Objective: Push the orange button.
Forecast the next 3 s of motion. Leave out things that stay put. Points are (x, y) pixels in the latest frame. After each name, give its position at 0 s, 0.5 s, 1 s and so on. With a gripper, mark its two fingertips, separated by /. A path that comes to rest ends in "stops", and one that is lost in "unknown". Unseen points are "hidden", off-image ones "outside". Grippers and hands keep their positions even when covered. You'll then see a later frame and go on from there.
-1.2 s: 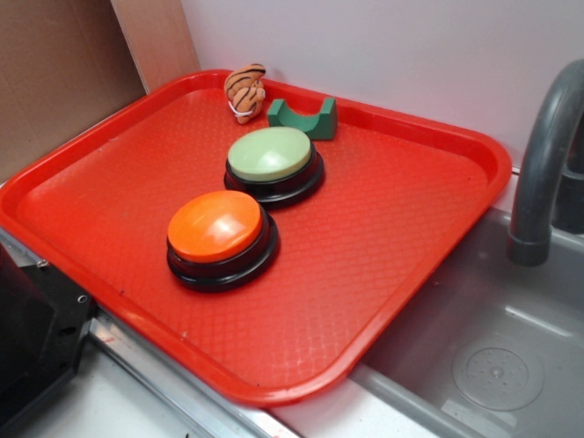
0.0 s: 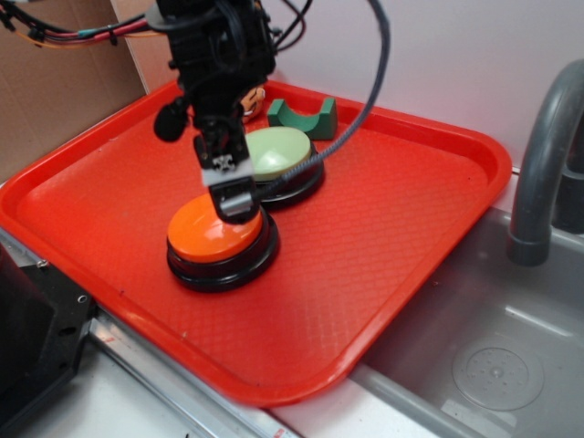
robot's right gripper: (241, 151)/(249, 206) (237, 196)/(237, 252) (231, 205)/(231, 261) (220, 203)/(218, 258) (202, 174)/(205, 223) (185, 142)/(193, 190) (179, 118)/(189, 164)

